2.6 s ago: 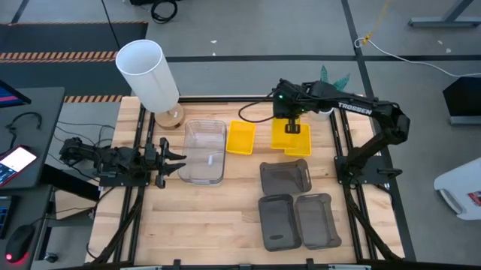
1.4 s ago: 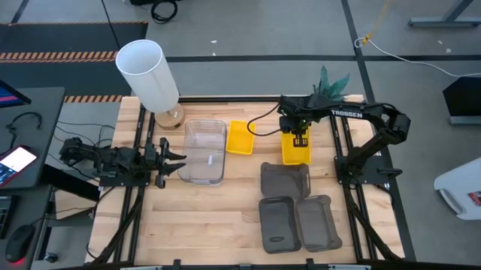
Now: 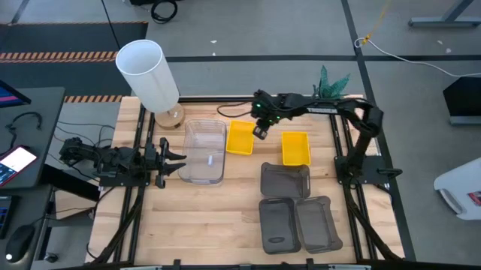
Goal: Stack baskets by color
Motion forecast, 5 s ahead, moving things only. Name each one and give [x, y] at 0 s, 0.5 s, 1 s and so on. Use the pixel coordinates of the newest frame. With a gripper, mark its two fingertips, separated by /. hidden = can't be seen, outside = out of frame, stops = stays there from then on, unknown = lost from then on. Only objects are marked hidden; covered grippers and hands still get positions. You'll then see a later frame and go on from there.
yellow basket: [240, 137] [240, 137] [240, 137] [244, 137] [244, 136] [246, 131] [251, 126] [261, 121] [270, 126] [286, 137] [297, 147]
robot's right gripper: [257, 125]/[259, 121] [243, 126]/[246, 118] [246, 125]/[248, 118] [253, 129]/[254, 125] [254, 128]/[254, 127] [257, 119]/[257, 119] [262, 114]/[262, 114] [272, 109]/[272, 109] [284, 112]/[284, 112] [296, 125]/[296, 125] [308, 131]/[308, 131]

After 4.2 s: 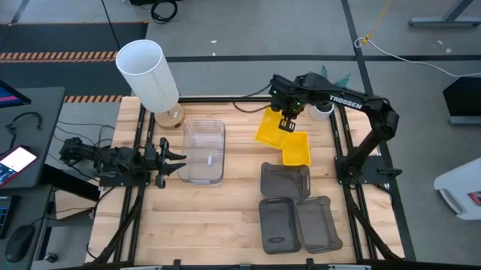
yellow basket: [296, 149] [296, 149] [296, 151] [295, 153] [294, 153] [293, 152] [292, 151] [288, 145] [283, 138] [280, 133] [280, 133]
yellow basket: [296, 149] [296, 149] [296, 151] [295, 154] [294, 154] [293, 153] [292, 152] [288, 146] [283, 138] [280, 133] [280, 133]
yellow basket: [274, 128] [292, 142] [297, 149] [295, 153] [294, 153] [293, 152] [292, 151] [288, 145] [283, 138] [280, 133] [280, 133]
robot's right gripper: [286, 115]/[286, 115] [301, 127]/[301, 127] [307, 133]/[307, 133] [301, 140]/[301, 138] [296, 138]/[297, 131] [290, 134]/[291, 124] [283, 139]/[284, 126] [274, 127]/[275, 114] [269, 101]/[273, 88] [265, 141]/[266, 128] [275, 173]/[276, 161]

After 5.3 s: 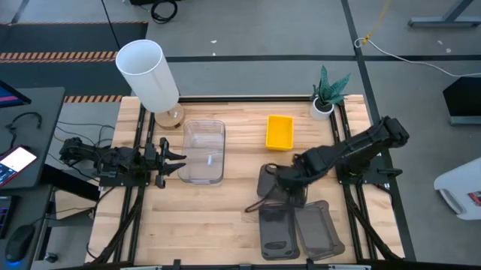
gray translucent basket: [319, 230] [319, 230] [319, 230] [319, 230] [314, 226] [315, 224] [304, 212] [286, 164] [285, 170] [284, 176] [283, 180]
robot's right gripper: [291, 193]/[292, 182] [315, 206]/[318, 195] [318, 208]/[319, 198] [319, 205]/[319, 202] [323, 202]/[323, 201] [325, 197]/[325, 197] [321, 188]/[322, 188] [313, 165]/[313, 165] [304, 168]/[304, 168] [304, 184]/[305, 184] [309, 189]/[309, 189]

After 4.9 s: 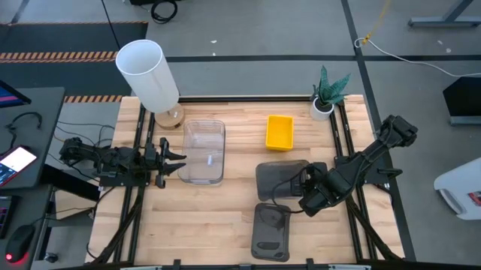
robot's right gripper: [308, 189]/[309, 189] [305, 191]/[307, 191] [305, 193]/[309, 193] [288, 187]/[291, 183] [267, 193]/[267, 188] [255, 200]/[255, 194] [251, 217]/[249, 211] [262, 220]/[256, 215] [259, 218]/[252, 214] [257, 220]/[251, 216] [256, 219]/[254, 217]

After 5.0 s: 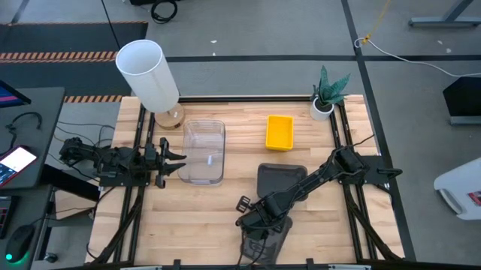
gray translucent basket: [283, 182] [283, 182] [283, 182] [283, 182] [283, 182] [283, 182] [283, 182] [281, 182] [286, 172] stops
gray translucent basket: [283, 182] [283, 182] [283, 182] [283, 182] [283, 182] [283, 182] [283, 182] [281, 182] [286, 171] stops
gray translucent basket: [267, 236] [260, 235] [254, 226] [256, 203] [273, 189] [280, 181] [261, 194] [251, 206] [254, 206] [243, 202] [244, 211]
robot's right gripper: [256, 219]/[254, 217] [255, 216]/[255, 216] [250, 203]/[250, 203] [261, 177]/[261, 177] [282, 162]/[282, 162] [289, 159]/[289, 159] [266, 177]/[266, 177] [264, 195]/[264, 195] [267, 191]/[267, 190] [260, 192]/[260, 192] [262, 201]/[262, 201]

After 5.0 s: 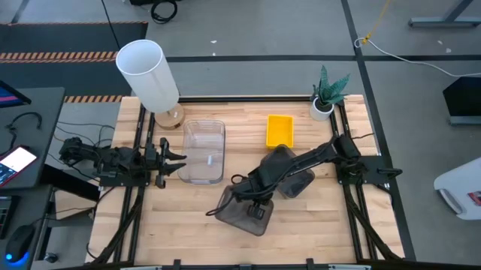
gray translucent basket: [288, 171] [288, 171] [288, 171] [288, 171] [288, 171] [288, 172] [287, 172] [288, 169] [286, 169] [275, 178] [262, 195]
robot's right gripper: [262, 201]/[262, 201] [264, 202]/[266, 198] [270, 181]/[272, 176] [289, 159]/[292, 155] [295, 158]/[300, 152] [295, 163]/[298, 159] [295, 162]/[295, 162] [295, 155]/[296, 155] [296, 155]/[296, 155] [279, 164]/[279, 164] [251, 181]/[251, 181]

